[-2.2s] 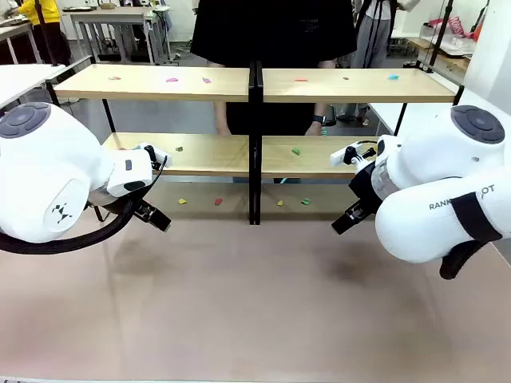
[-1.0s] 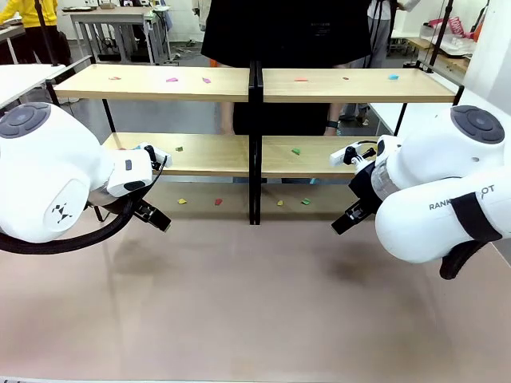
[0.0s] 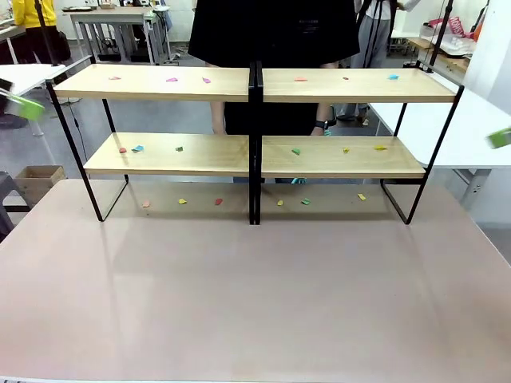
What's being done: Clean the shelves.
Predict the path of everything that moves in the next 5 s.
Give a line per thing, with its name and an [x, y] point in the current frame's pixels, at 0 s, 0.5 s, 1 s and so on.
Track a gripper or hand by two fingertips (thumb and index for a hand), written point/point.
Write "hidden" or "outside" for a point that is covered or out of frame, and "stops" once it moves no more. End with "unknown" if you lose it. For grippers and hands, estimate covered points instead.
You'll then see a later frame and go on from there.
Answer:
turquoise microfiber duster: [303, 164] [305, 164] [286, 130] [273, 34] [296, 23] [320, 12] [343, 2] [371, 16] [374, 17] [372, 18] [370, 20]
hand on the right: [307, 142]/[311, 152] [310, 141]/[314, 151] [307, 121]/[312, 136] [297, 53]/[291, 66] [311, 36]/[310, 47] [325, 19]/[329, 27] [339, 2]/[348, 8] [347, 20]/[357, 27] [350, 23]/[359, 29] stops
robot's left gripper: [59, 122]/[34, 99] outside outside outside outside stops
robot's right gripper: [508, 122]/[476, 142] outside outside outside outside outside outside outside [509, 3]/outside [427, 66]/[414, 21] [405, 53]/outside

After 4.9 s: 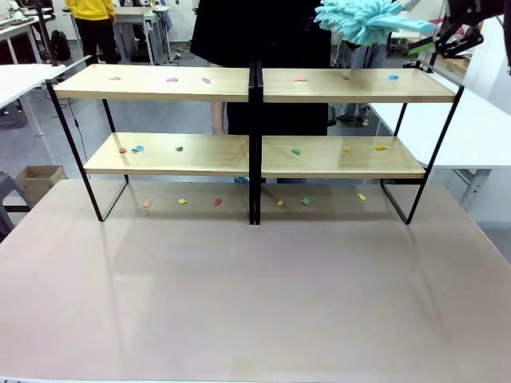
turquoise microfiber duster: [370, 20] [369, 21] [367, 21] [366, 20] [391, 8] [451, 17] [486, 70] [501, 138] [500, 145] [501, 145] [488, 100]
turquoise microfiber duster: [244, 179] [244, 179] [246, 179] [251, 179] [260, 177] [250, 178] [245, 178] [249, 169] [274, 135] [274, 134] [250, 65]
hand on the left: [224, 144]/[221, 152] [225, 144]/[222, 153] [227, 144]/[223, 153] [232, 144]/[228, 152] [242, 144]/[238, 152] [234, 165]/[228, 173] [230, 174]/[224, 181] [236, 167]/[230, 176] [258, 131]/[254, 141] [255, 87]/[251, 96] [227, 36]/[221, 40]
hand on the right: [350, 24]/[359, 30] [350, 24]/[359, 30] [350, 26]/[359, 32] [355, 30]/[366, 37] [325, 130]/[332, 140] [328, 163]/[333, 171] [328, 176]/[332, 184] [317, 166]/[320, 174] [281, 126]/[276, 137] [272, 129]/[271, 140] [314, 140]/[316, 150]
robot's right gripper: [407, 52]/outside [392, 37]/[389, 21] [386, 32]/[386, 30] [386, 35]/[384, 28] [430, 18]/[429, 10] outside outside outside outside outside outside

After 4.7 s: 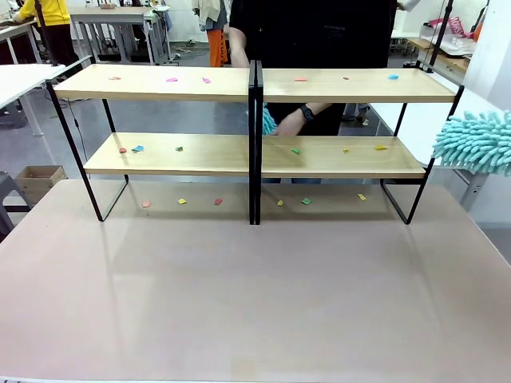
turquoise microfiber duster: [501, 145] [479, 70] [395, 42] [451, 111] [506, 180] [506, 183] [491, 102] [419, 30] [369, 56] [366, 81] [423, 60]
turquoise microfiber duster: [266, 121] [240, 27] [229, 26] [205, 37] [181, 48] [137, 47] [112, 47] [105, 46] [113, 45] [131, 37] [182, 96]
salmon paper scrap: [115, 78] [115, 78] [115, 78] [115, 78] [115, 78] [97, 77] hidden [97, 195] stops
pink paper scrap: [172, 80] [172, 80] [172, 80] [160, 79] [149, 79] [101, 78] hidden [79, 181] [77, 185] stops
pink paper scrap: [206, 80] [206, 80] [206, 80] [181, 81] [157, 81] hidden hidden [58, 81] [58, 213] stops
hand on the left: [252, 81]/[248, 91] [211, 6]/[203, 6] [214, 0]/[205, 5] [206, 14]/[195, 11] [198, 27]/[184, 18] [169, 34]/[157, 20] [154, 34]/[142, 22] [146, 35]/[133, 24] [153, 35]/[144, 24] [172, 34]/[163, 24] [204, 80]/[197, 78]
hand on the right: [271, 134]/[273, 146] [342, 144]/[345, 153] [311, 139]/[315, 149] [314, 140]/[317, 150] [317, 141]/[320, 151] [319, 141]/[323, 151] [319, 141]/[323, 151] [319, 141]/[323, 151] [320, 141]/[323, 151] [323, 143]/[326, 152] [328, 145]/[332, 155]
robot's right gripper: outside outside [508, 67]/[509, 63] outside outside outside outside outside [414, 77]/[410, 74] [402, 103]/[397, 101] [463, 99]/[457, 97]

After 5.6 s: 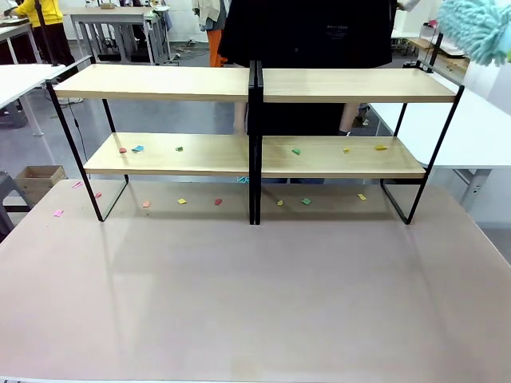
turquoise microfiber duster: [491, 34] [464, 57] [484, 76] [488, 79] [491, 81] [481, 111] [473, 190] [474, 236] [474, 230] [487, 224] [495, 223]
turquoise microfiber duster: [243, 166] [238, 177] hidden hidden [234, 157] [226, 109] [224, 94] [219, 111] [196, 117] [155, 120] [130, 120]
hand on the left: [243, 136]/[238, 143] [232, 156]/[227, 164] [231, 170]/[226, 177] [233, 151]/[229, 159] [230, 124]/[226, 133] [220, 71]/[215, 78] [221, 55]/[213, 60] [222, 71]/[212, 76] [209, 78]/[199, 80] [186, 83]/[176, 82] [175, 87]/[165, 84]
hand on the right: [335, 148]/[339, 158] [325, 174]/[321, 182] [327, 172]/[329, 181] [325, 157]/[328, 167] [329, 147]/[332, 157] [339, 144]/[342, 154] [337, 143]/[341, 152] [333, 143]/[336, 152] [329, 143]/[332, 152] stops
robot's right gripper: outside [508, 85]/[503, 82] outside outside outside outside outside outside outside outside outside

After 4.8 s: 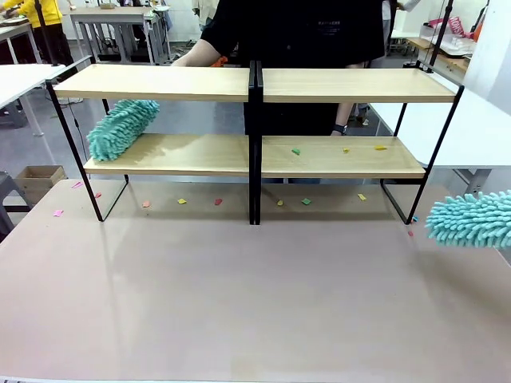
turquoise microfiber duster: [495, 221] [496, 225] [496, 229] [487, 230] [447, 235] [412, 247] [359, 245] [339, 232] [327, 225] [318, 215] [336, 207]
turquoise microfiber duster: [131, 121] [128, 117] [125, 113] [188, 125] [237, 153] [239, 168] hidden hidden [235, 169] [237, 158] [247, 141]
hand on the left: [172, 86]/[162, 83] [179, 88]/[170, 85] [187, 89]/[177, 87] [215, 105]/[205, 106] [234, 129]/[226, 135] [232, 145]/[227, 152] [229, 169]/[225, 177] [228, 174]/[224, 182] [229, 156]/[225, 164] [230, 126]/[227, 138] [241, 105]/[242, 114]
hand on the right: [328, 143]/[331, 152] [327, 143]/[331, 152] [327, 143]/[330, 152] [325, 144]/[328, 153] [324, 144]/[327, 154] [318, 143]/[321, 153] [320, 168]/[320, 177] [321, 174]/[321, 183] [317, 157]/[319, 166] [322, 143]/[325, 153] [328, 142]/[331, 151]
robot's right gripper: outside outside outside outside outside [492, 263]/[489, 263] [418, 264]/[415, 264] [379, 254]/[375, 253] [366, 248]/[362, 247] [340, 238]/[336, 236] [345, 234]/[341, 232]

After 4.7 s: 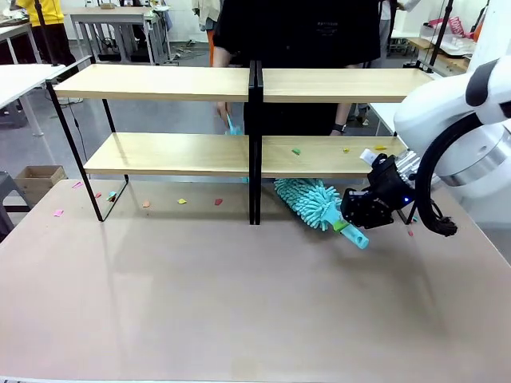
turquoise microfiber duster: [316, 208] [349, 206] [381, 204] [403, 215] [416, 235] [430, 255] [446, 269] [463, 278] [480, 287] [471, 273] [447, 249]
turquoise microfiber duster: [238, 150] [252, 135] [267, 120] [290, 116] [321, 119] [351, 122] [346, 126] [318, 130] [289, 134] [241, 164] hidden
green paper scrap: [296, 151] [296, 151] [296, 151] hidden hidden hidden hidden hidden [389, 198] stops
small yellow paper scrap: [346, 150] [346, 150] [346, 150] hidden hidden hidden hidden hidden [404, 203] stops
yellow paper scrap: [381, 148] [381, 148] [381, 148] [385, 148] [391, 148] [397, 148] [402, 157] [406, 172] [409, 187] [410, 193] [410, 193]
hand on the left: [230, 114]/[228, 128] [249, 98]/[251, 106] [268, 83]/[275, 84] [286, 79]/[294, 77] [302, 83]/[311, 81] [319, 86]/[329, 85] [310, 96]/[317, 96] [285, 109]/[286, 113] [259, 122]/[256, 129] [232, 145]/[228, 153] [230, 171]/[228, 181]
hand on the right: [327, 142]/[331, 152] [328, 141]/[332, 151] [329, 141]/[333, 150] [332, 140]/[335, 150] [334, 140]/[338, 150] [337, 140]/[341, 150] [337, 141]/[341, 150] [336, 141]/[339, 150] [334, 141]/[337, 151] [326, 148]/[329, 158] [322, 171]/[323, 180]
robot's right gripper: [339, 231]/[335, 229] [351, 234]/[347, 232] [386, 229]/[382, 226] [424, 222]/[420, 219] [413, 216]/[408, 214] [440, 244]/[436, 241] outside outside outside outside outside/[508, 274]

